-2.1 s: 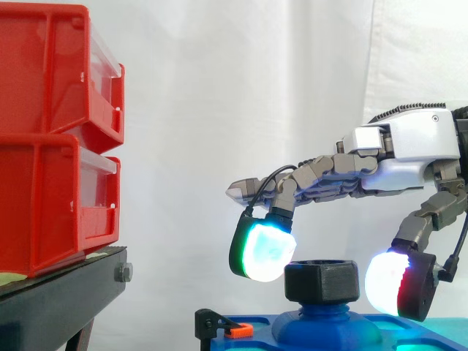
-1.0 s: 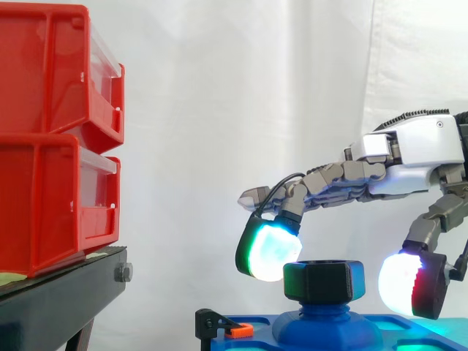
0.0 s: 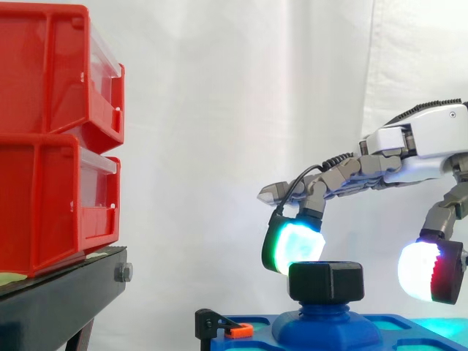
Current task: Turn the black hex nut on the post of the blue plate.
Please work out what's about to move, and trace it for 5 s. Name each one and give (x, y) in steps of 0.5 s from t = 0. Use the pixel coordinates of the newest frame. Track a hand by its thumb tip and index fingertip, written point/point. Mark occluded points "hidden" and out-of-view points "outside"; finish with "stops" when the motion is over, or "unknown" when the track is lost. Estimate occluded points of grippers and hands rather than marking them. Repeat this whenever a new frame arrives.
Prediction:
robot hand with glowing fingertips: (415, 291)/(293, 269) (429, 279)/(308, 261) (440, 272)/(317, 259) (450, 267)/(322, 257) (461, 263)/(332, 256) (467, 252)/(342, 246) (467, 232)/(348, 224) (443, 183)/(311, 154) (380, 217)/(250, 170) (373, 266)/(242, 217) (375, 289)/(244, 242)

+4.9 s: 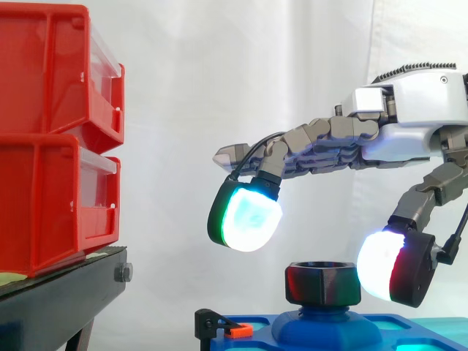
robot hand with glowing fingertips: (375, 289)/(244, 241) (375, 290)/(246, 245) (376, 292)/(249, 247) (377, 292)/(250, 249) (379, 294)/(254, 253) (381, 296)/(260, 259) (380, 296)/(260, 263) (377, 304)/(257, 279) (375, 305)/(254, 280) (372, 305)/(251, 282) (379, 306)/(257, 287)

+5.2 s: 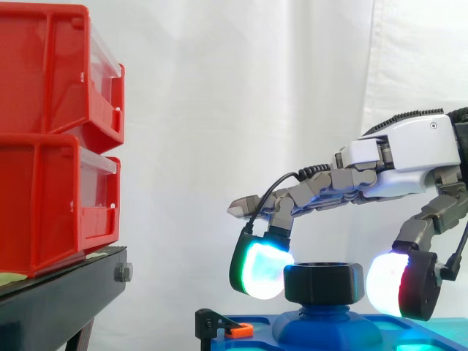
robot hand with glowing fingertips: (384, 307)/(262, 290) (392, 296)/(272, 283) (401, 286)/(284, 278) (420, 282)/(304, 278) (436, 272)/(320, 274) (451, 275)/(333, 277) (464, 265)/(345, 267) (452, 238)/(332, 233) (411, 210)/(293, 189) (392, 231)/(275, 201) (378, 263)/(263, 227)

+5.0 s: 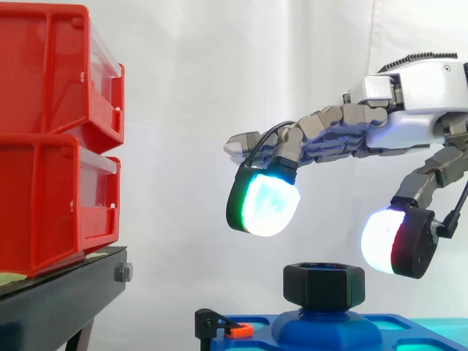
robot hand with glowing fingertips: (378, 263)/(263, 227) (381, 273)/(263, 233) (385, 282)/(262, 240) (382, 283)/(261, 241) (379, 285)/(257, 243) (378, 286)/(259, 250) (378, 288)/(260, 252) (382, 291)/(264, 259) (384, 292)/(268, 263) (385, 293)/(269, 265) (386, 293)/(271, 267)

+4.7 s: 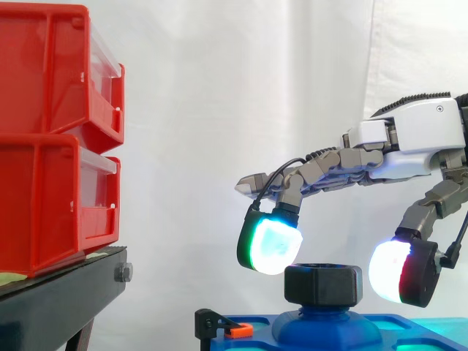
robot hand with glowing fingertips: (385, 293)/(270, 265) (387, 292)/(272, 268) (389, 295)/(273, 271) (383, 288)/(274, 271) (403, 293)/(277, 278) (410, 288)/(280, 279) (414, 285)/(284, 281) (424, 286)/(294, 283) (436, 284)/(307, 283) (449, 274)/(324, 279) (458, 268)/(334, 276)

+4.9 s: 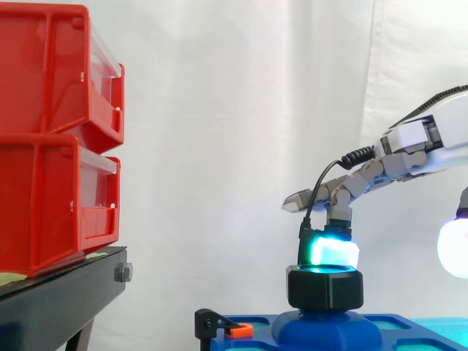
robot hand with glowing fingertips: (456, 270)/(332, 278) (467, 260)/(343, 270) (467, 245)/(351, 257) (443, 208)/(317, 194) (419, 196)/(286, 168) (402, 225)/(271, 199) (392, 249)/(266, 222) (391, 261)/(267, 227) (391, 265)/(267, 229) stops

